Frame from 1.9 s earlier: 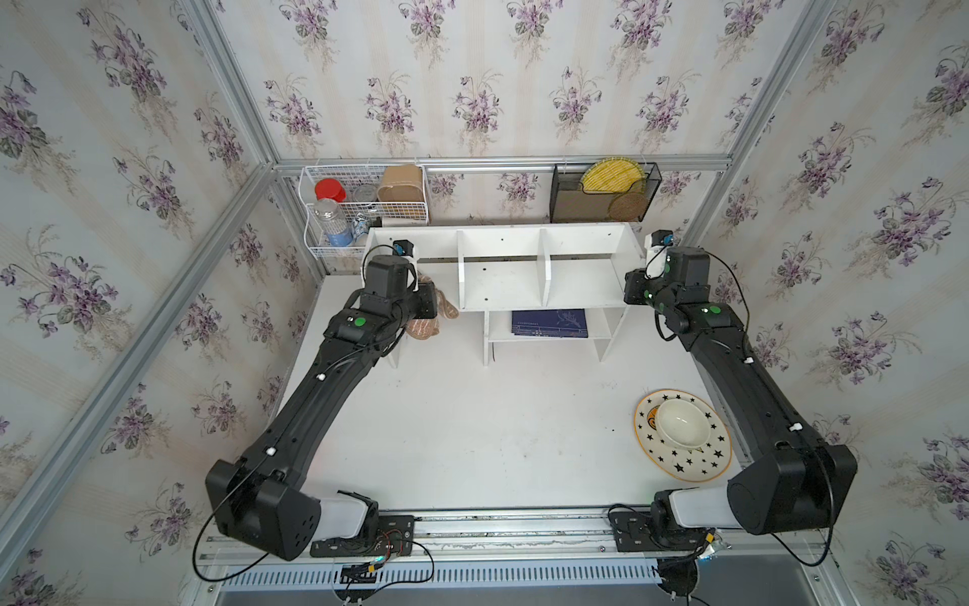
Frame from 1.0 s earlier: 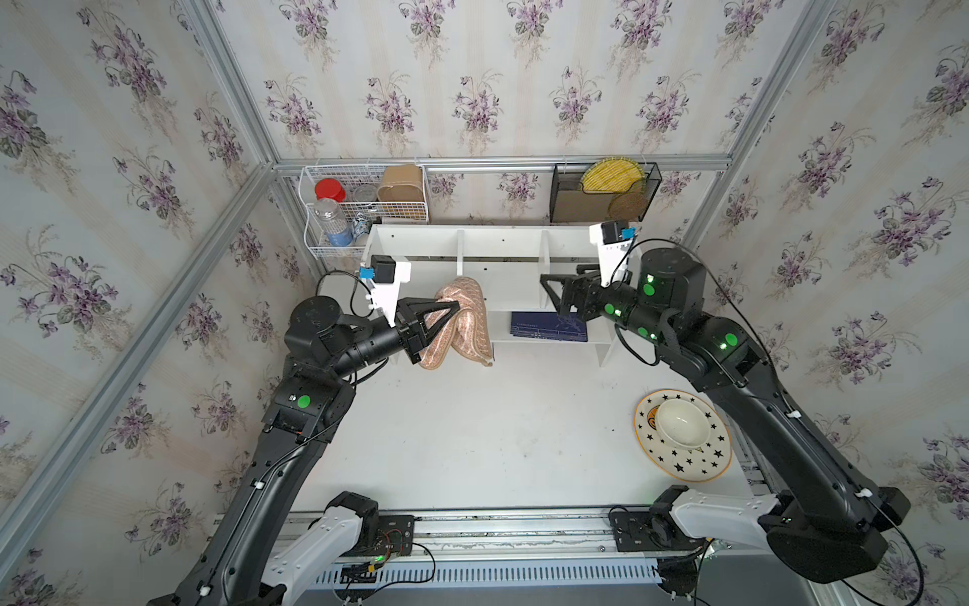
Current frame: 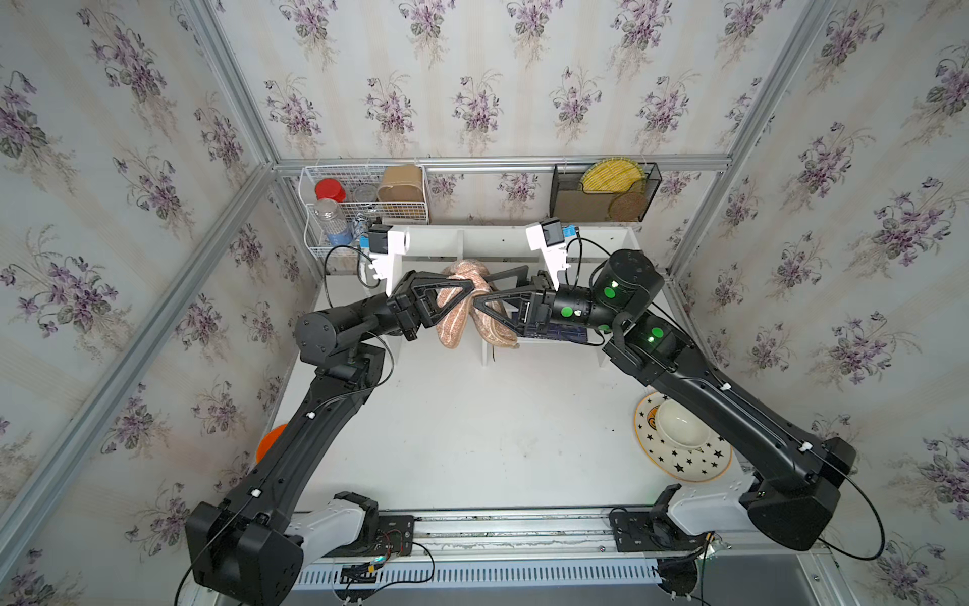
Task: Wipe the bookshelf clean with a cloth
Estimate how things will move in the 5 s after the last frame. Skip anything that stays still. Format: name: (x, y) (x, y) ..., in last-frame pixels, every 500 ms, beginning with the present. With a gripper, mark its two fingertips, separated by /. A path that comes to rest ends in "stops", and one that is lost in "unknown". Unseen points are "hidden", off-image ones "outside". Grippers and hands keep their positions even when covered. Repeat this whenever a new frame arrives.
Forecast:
striped peach cloth: (475, 303) (483, 291) (571, 203) (566, 226) (592, 224) (615, 224) (626, 228) (626, 231) (599, 228) (607, 228) (612, 236)
robot's left gripper: (472, 282)/(472, 284) (457, 268)/(456, 274) (346, 283)/(374, 274) (354, 295)/(377, 287) (372, 289)/(379, 288) stops
robot's right gripper: (475, 300)/(479, 282) (482, 288)/(482, 287) (572, 201)/(574, 201) (568, 229)/(570, 229) (562, 227)/(564, 227) (615, 225)/(617, 225) (589, 230)/(591, 231) (644, 237)/(647, 238) (579, 228)/(581, 228) (638, 223)/(641, 224) (604, 230)/(606, 231)

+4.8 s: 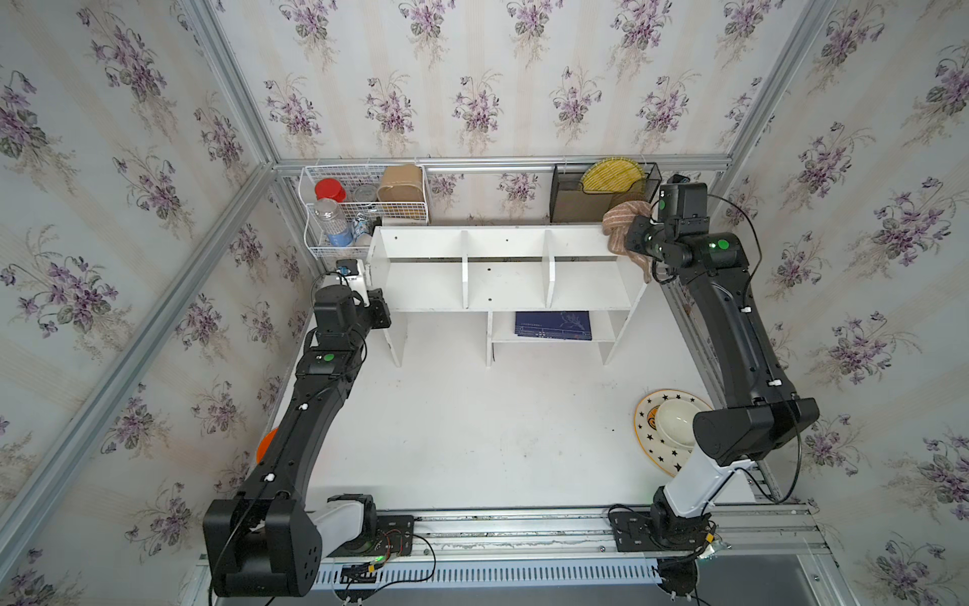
striped peach cloth: (628, 232) (587, 243) (546, 254) (504, 265) (499, 273) (493, 282) (482, 272) (474, 263) (485, 276) (499, 285) (476, 266)
robot's left gripper: (376, 292)/(383, 291) (375, 292)/(382, 292) (334, 269)/(364, 263) (444, 254)/(468, 268) (472, 260)/(487, 272) (481, 266)/(482, 267) (471, 247)/(473, 248) (472, 245)/(473, 247) (455, 253)/(463, 260) (477, 264)/(476, 270) (495, 266)/(478, 283)
robot's right gripper: (638, 232)/(641, 233) (574, 230)/(577, 231) (594, 215)/(597, 215) (511, 267)/(512, 266) (494, 289)/(495, 288) (497, 290)/(499, 287) (521, 278)/(540, 268) (484, 286)/(493, 274) (499, 283)/(498, 282) (502, 280)/(501, 278) (490, 276)/(489, 275)

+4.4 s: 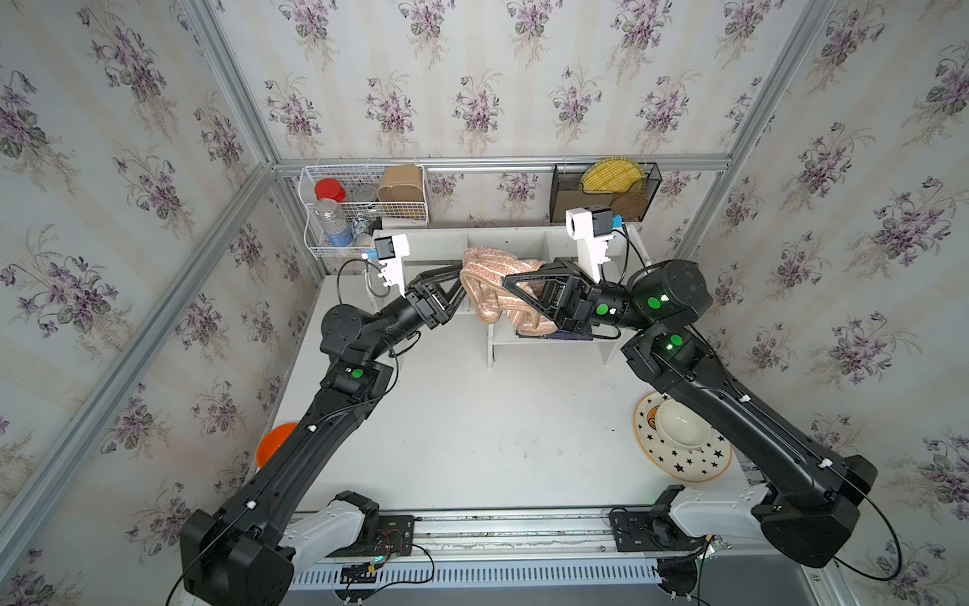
striped peach cloth: (504, 289) (480, 270) (456, 250) (449, 235) (467, 228) (484, 221) (438, 226) (428, 221) (465, 230) (434, 241) (408, 246)
robot's left gripper: (469, 265)/(474, 271) (496, 267)/(479, 283) (479, 273)/(478, 274) (428, 205)/(430, 205) (443, 198)/(445, 198) (490, 210)/(492, 209) (443, 213)/(445, 212) (432, 208)/(434, 207) (463, 221)/(466, 220) (446, 230)/(448, 229) (392, 239)/(395, 238)
robot's right gripper: (505, 280)/(504, 279) (494, 276)/(493, 274) (503, 277)/(500, 275) (619, 217)/(656, 232) (638, 253)/(669, 263) (639, 270)/(643, 270) (640, 268)/(646, 269) (635, 275)/(641, 275) stops

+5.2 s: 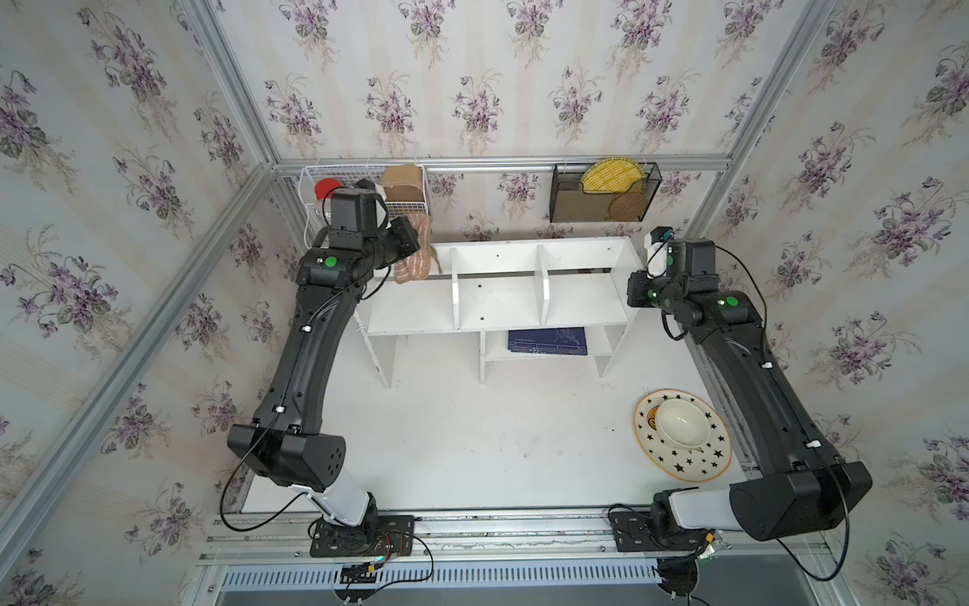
striped peach cloth: (412, 247) (403, 246) (393, 246) (392, 245) (420, 240) (448, 236) (428, 241) (401, 248) (436, 239) (420, 237) (420, 327)
robot's left gripper: (413, 234)/(415, 233) (486, 228)/(488, 228) (424, 236)/(426, 235) (384, 232)/(386, 231) (464, 214)/(467, 213) (502, 240)/(504, 240) (429, 229)/(432, 228) (375, 236)/(378, 235) (466, 211)/(469, 210) (413, 228)/(416, 228) (423, 315)/(424, 315)
robot's right gripper: (631, 281)/(637, 281) (631, 282)/(637, 282) (631, 282)/(638, 282) (633, 283)/(640, 283) (633, 283)/(640, 283) (632, 282)/(639, 283) (633, 283)/(639, 283) (632, 283)/(639, 283) (632, 283)/(639, 284) (629, 283)/(657, 290) (630, 306)/(670, 312)

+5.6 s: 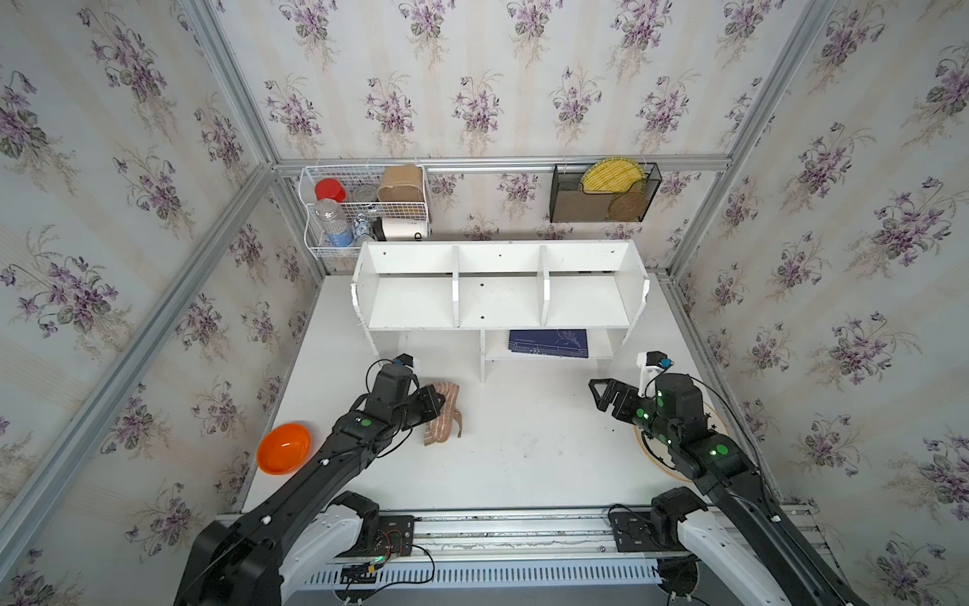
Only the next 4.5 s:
white bookshelf: (500, 298) (500, 298) (500, 298) (500, 298) (507, 297) (515, 291) stops
dark blue book: (548, 342) (548, 342) (548, 342) (548, 342) (553, 341) (560, 335) stops
robot's left gripper: (442, 400)/(444, 399) (431, 382)/(461, 374) (325, 372)/(371, 353) (299, 378)/(331, 357) (341, 368)/(372, 357) (349, 358)/(385, 350) (353, 360)/(390, 354) (351, 356)/(388, 349) (352, 352)/(390, 346) (355, 349)/(392, 345)
robot's right gripper: (592, 382)/(622, 392) (605, 372)/(636, 386) (671, 352)/(706, 381) (679, 368)/(714, 396) (655, 348)/(694, 364) (634, 353)/(673, 360) (641, 355)/(682, 363) (622, 341)/(659, 344) (626, 340)/(664, 347) (615, 344)/(651, 346)

